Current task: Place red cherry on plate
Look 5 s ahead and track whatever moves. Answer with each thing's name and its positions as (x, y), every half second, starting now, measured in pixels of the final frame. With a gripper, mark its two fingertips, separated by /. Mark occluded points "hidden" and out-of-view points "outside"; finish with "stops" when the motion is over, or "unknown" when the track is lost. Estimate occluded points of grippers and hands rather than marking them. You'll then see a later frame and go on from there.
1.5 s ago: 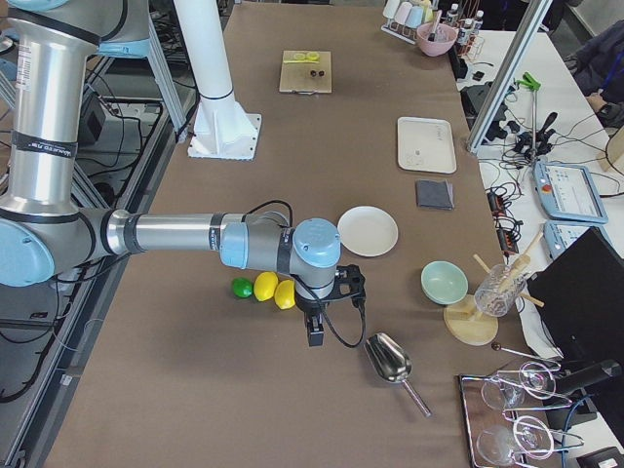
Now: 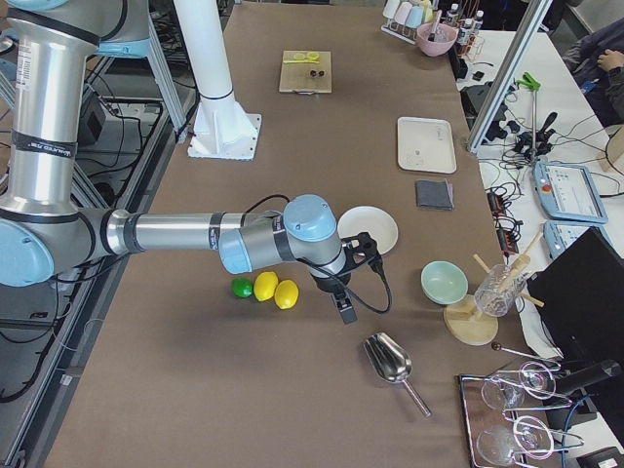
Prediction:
round cream plate: (368, 231) (368, 231) (368, 231) (368, 231) (368, 225) (368, 213) (368, 172) (360, 137) (343, 129) stops
robot's left gripper: outside outside outside outside outside outside outside outside outside outside (364, 6)/(362, 10)
robot's right gripper: (338, 285)/(352, 316) (355, 252)/(363, 283) (354, 232)/(359, 259) (349, 241)/(349, 264) (353, 243)/(352, 256) (359, 239)/(358, 240) (366, 193)/(366, 194) (349, 145)/(349, 146) (333, 142)/(333, 142) (339, 135)/(336, 145) (363, 132)/(359, 152)

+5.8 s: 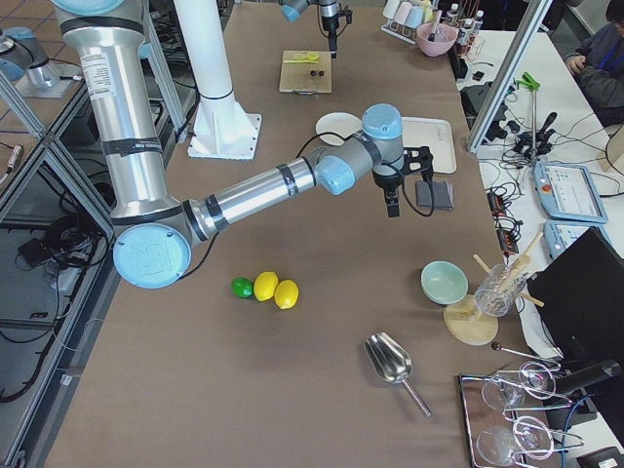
pair of dark red cherries: (317, 73) (317, 73) (317, 73) (319, 75) (320, 77) (323, 82) (337, 101) (342, 124) stops
robot's left gripper: (337, 49)/(336, 57) (325, 63)/(323, 70) (323, 70)/(322, 74) (322, 72)/(322, 75) (322, 73)/(322, 74) (328, 78)/(327, 79) (342, 98)/(342, 99) (346, 109)/(347, 112) (348, 98)/(351, 105) (358, 53)/(358, 65) (360, 6)/(356, 17)
robot's right gripper: (390, 184)/(393, 210) (389, 211)/(394, 240) (387, 217)/(393, 247) (387, 218)/(393, 247) (387, 218)/(392, 248) (380, 228)/(385, 258) (368, 248)/(371, 279) (350, 278)/(354, 310) (333, 290)/(333, 323) (325, 298)/(326, 332) (322, 302)/(325, 335)

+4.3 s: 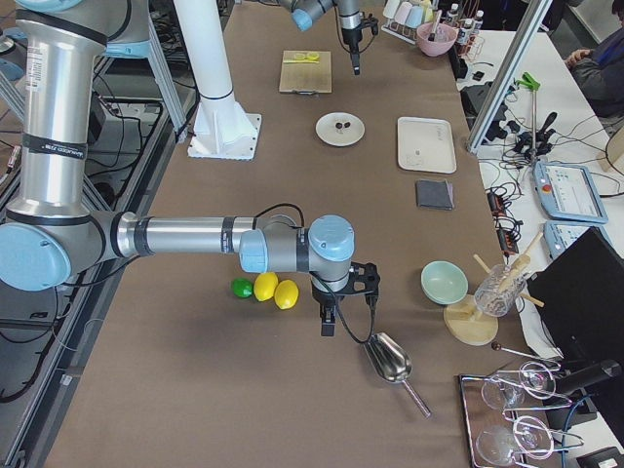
robot's left gripper: (354, 72)/(355, 82) (361, 20)/(359, 32) outside outside outside outside outside outside stops

